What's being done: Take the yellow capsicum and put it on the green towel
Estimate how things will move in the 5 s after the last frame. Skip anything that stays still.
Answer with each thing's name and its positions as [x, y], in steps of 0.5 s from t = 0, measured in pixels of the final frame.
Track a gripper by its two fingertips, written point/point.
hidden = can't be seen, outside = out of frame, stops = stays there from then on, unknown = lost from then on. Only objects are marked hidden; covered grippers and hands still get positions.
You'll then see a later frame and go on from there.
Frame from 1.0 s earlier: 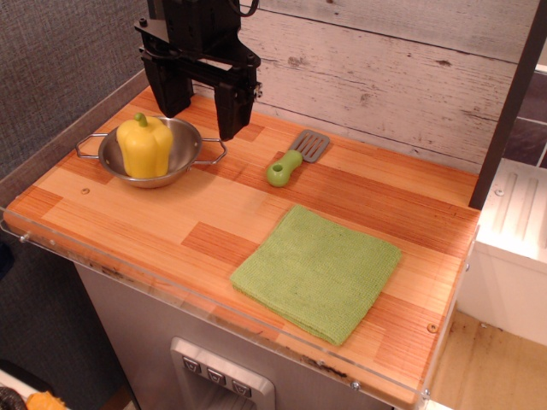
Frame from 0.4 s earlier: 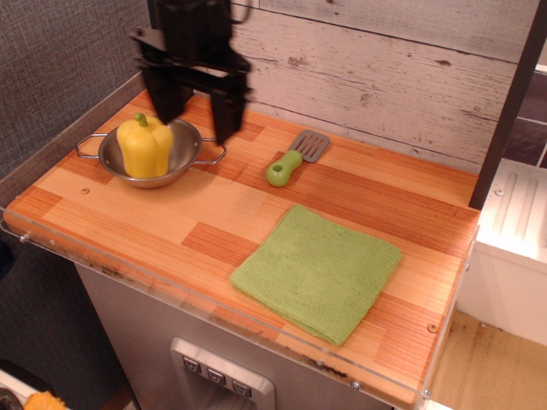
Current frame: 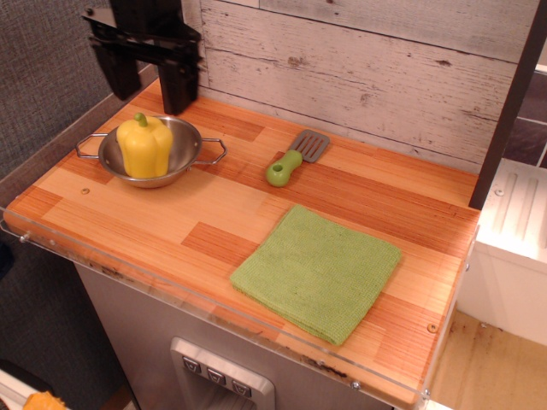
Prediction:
yellow capsicum: [144, 147] [144, 147] [148, 147] [154, 145] [157, 147] [179, 151] [277, 148] [312, 207] [298, 225] [294, 235] [293, 237]
black robot gripper: [125, 98]/[175, 114] [117, 110]/[166, 127] [121, 123]/[162, 138] [135, 127]/[160, 136] [142, 126]/[154, 131] [161, 125]/[174, 130] [251, 119]/[264, 122] [296, 179]/[308, 185] [284, 199]/[296, 206] [267, 185]/[305, 209] [202, 92]/[261, 115]

